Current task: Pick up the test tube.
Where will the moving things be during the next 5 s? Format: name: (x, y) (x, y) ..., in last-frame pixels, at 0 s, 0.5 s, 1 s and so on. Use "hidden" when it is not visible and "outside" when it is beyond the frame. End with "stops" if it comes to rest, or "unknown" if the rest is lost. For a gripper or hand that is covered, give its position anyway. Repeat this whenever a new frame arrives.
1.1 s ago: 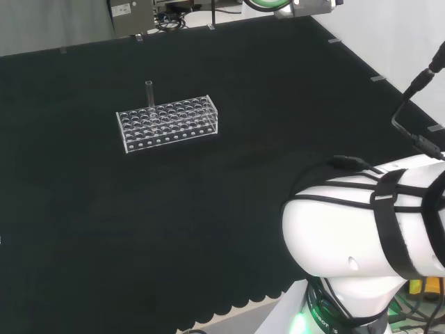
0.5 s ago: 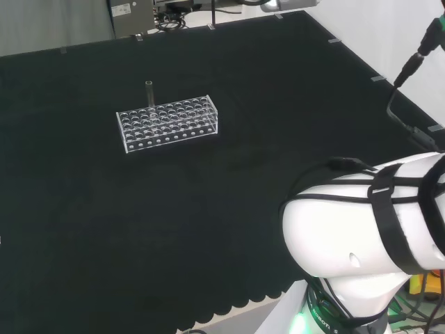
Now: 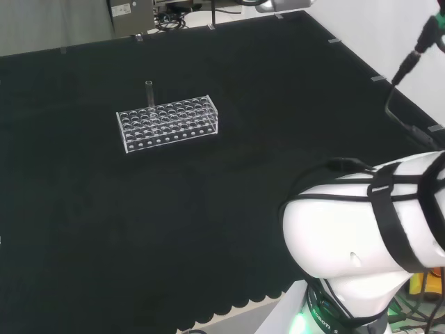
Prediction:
robot's hand: outside outside outside outside (148, 22) (141, 49) (141, 61) (151, 74) (154, 79) (155, 86) (149, 86)

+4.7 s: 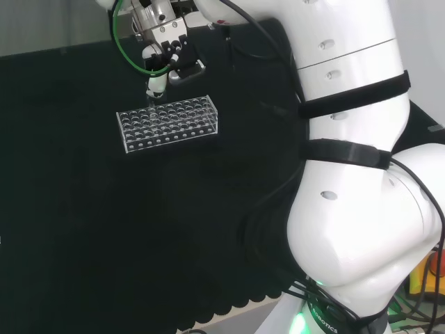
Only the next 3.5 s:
clear glass test tube: (152, 105) (151, 105) (150, 105) (149, 106) (151, 106) (150, 106) (148, 101) (148, 89)
robot's hand: (155, 91) (143, 87) (140, 92) (147, 95) (148, 95) (139, 95) (134, 81) (136, 67)

